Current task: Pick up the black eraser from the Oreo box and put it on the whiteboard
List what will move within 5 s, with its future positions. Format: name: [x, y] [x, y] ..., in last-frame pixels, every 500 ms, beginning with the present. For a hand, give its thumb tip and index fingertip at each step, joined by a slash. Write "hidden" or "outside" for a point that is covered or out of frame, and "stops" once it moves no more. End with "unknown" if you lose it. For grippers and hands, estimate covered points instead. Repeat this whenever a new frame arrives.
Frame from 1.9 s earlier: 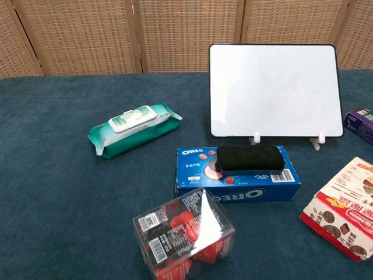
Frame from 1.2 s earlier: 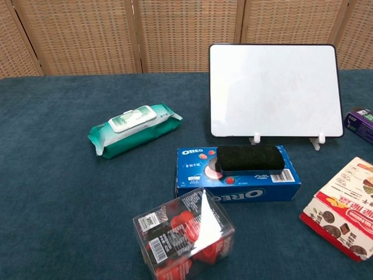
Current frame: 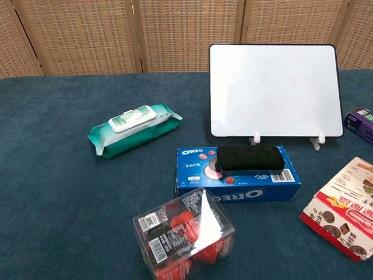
black eraser: [250, 160] [250, 160] [250, 160] [250, 160] [250, 160] [250, 160] [250, 160] [250, 161] [247, 160] [255, 141] [268, 100]
silver robot hand: outside [323, 172]/[299, 121] [289, 167]/[272, 121] [264, 173]/[251, 130] [251, 176]/[241, 137] [249, 179]/[240, 142] [247, 175]/[237, 141] [246, 174]/[240, 147] [241, 171]/[238, 145] [248, 153]/[247, 127] [261, 111]/[263, 86]

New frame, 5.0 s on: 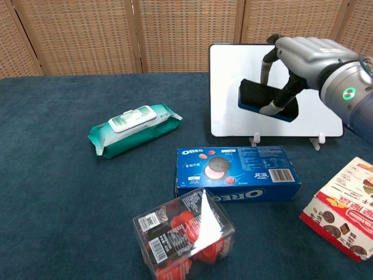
black eraser: [268, 100] [289, 58] [297, 60] [306, 61] [307, 69] [304, 78] stops
silver robot hand: [261, 111]/[263, 86] [281, 67]/[290, 44] [288, 68]/[298, 47] [296, 70]/[308, 48] [297, 78]/[308, 57] [293, 87]/[304, 67] [292, 89]/[302, 68] [294, 91]/[304, 68] [295, 89]/[316, 34] [293, 89]/[318, 28] [350, 126]/[349, 48]

